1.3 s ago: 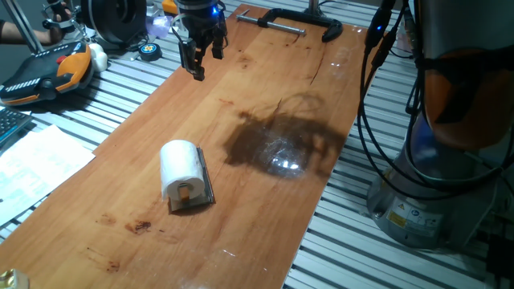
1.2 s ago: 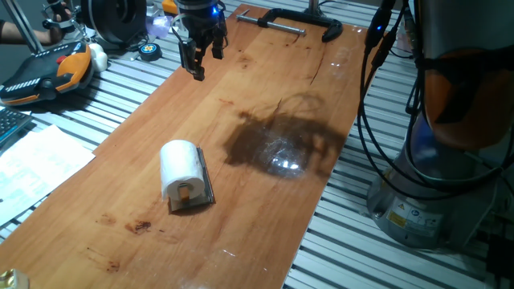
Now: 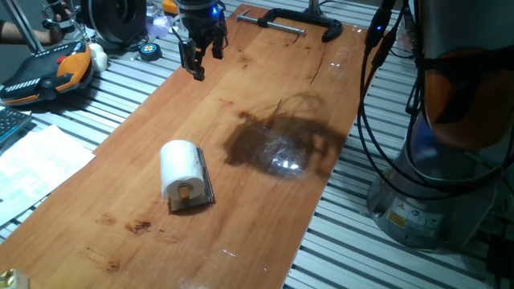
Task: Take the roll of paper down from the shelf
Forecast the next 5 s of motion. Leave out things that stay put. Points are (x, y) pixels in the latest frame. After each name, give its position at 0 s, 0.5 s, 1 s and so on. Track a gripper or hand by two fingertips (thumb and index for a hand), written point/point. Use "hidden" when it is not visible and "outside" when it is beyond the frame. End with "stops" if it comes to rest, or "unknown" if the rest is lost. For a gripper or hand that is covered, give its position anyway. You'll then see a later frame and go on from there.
human hand: (64, 16)/(59, 7) (64, 16)/(59, 7) (64, 16)/(59, 7) (64, 15)/(59, 6) (60, 12)/(54, 4) (53, 9)/(47, 3) outside outside (34, 3)/(28, 1) (35, 9)/(31, 3) (37, 19)/(36, 6)
gripper: (200, 82)/(219, 61) (206, 82)/(216, 66) (211, 78)/(213, 73) (212, 76)/(212, 76) (213, 75)/(213, 75) (213, 74)/(213, 74) (213, 75)/(213, 75) (201, 92)/(201, 92) (191, 114)/(191, 114) (176, 133)/(176, 133) (167, 150)/(179, 145)

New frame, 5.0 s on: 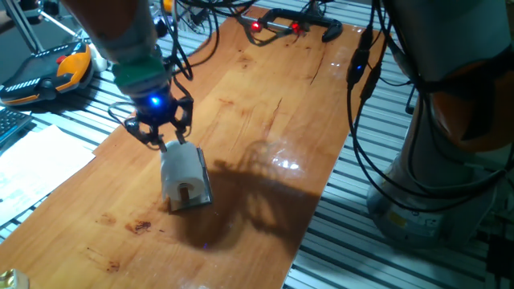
white paper roll: (181, 170) (181, 170) (181, 170) (181, 170) (178, 163) (176, 152) (172, 132) (176, 121) (176, 116) (172, 118) (166, 123)
human hand: (37, 19)/(36, 6) (39, 22)/(37, 8) (41, 25)/(39, 10) (40, 23)/(39, 9) (39, 17)/(37, 5) (37, 11)/(36, 2) (36, 5)/(33, 1) (39, 3)/(35, 0) outside outside outside
gripper: (167, 150)/(179, 145) (162, 161)/(190, 150) (161, 164)/(192, 153) (170, 162)/(185, 156) (175, 150)/(178, 149) (173, 141)/(176, 140) (170, 120)/(173, 119) (175, 106)/(177, 105) (184, 96)/(187, 94) (175, 98)/(190, 90) (177, 96)/(180, 94)

